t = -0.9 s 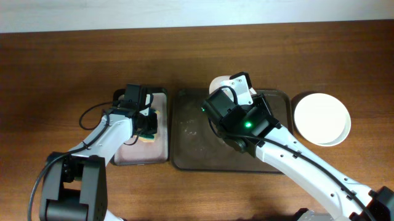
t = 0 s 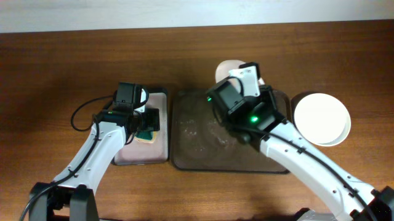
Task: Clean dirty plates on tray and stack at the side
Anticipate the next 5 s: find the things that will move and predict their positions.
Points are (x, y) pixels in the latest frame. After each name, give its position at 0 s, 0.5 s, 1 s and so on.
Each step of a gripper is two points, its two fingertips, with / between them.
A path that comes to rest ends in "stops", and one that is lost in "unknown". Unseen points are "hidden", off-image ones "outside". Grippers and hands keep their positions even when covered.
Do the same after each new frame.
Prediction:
pale pink plate: (241, 82) (300, 98) (318, 108) (321, 117) stops
robot's left gripper: (133, 118)/(157, 118) (132, 118)/(157, 118) (132, 119)/(158, 118) (120, 125)/(148, 117) (115, 140)/(146, 135) (107, 146)/(140, 144) stops
robot's right gripper: (266, 88)/(266, 88) (323, 113)/(323, 113) (340, 119)/(349, 131) (263, 119)/(290, 124) (278, 128)/(311, 128) (285, 143)/(321, 141) (289, 145)/(325, 143) (285, 130)/(322, 125) (271, 136)/(303, 131) stops

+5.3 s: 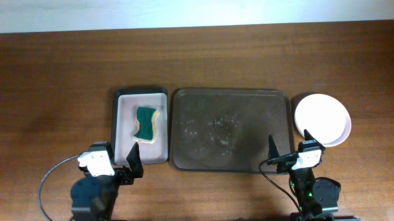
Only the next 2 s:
robot's left gripper: (104, 147)/(136, 144) (106, 139)/(139, 141) stops

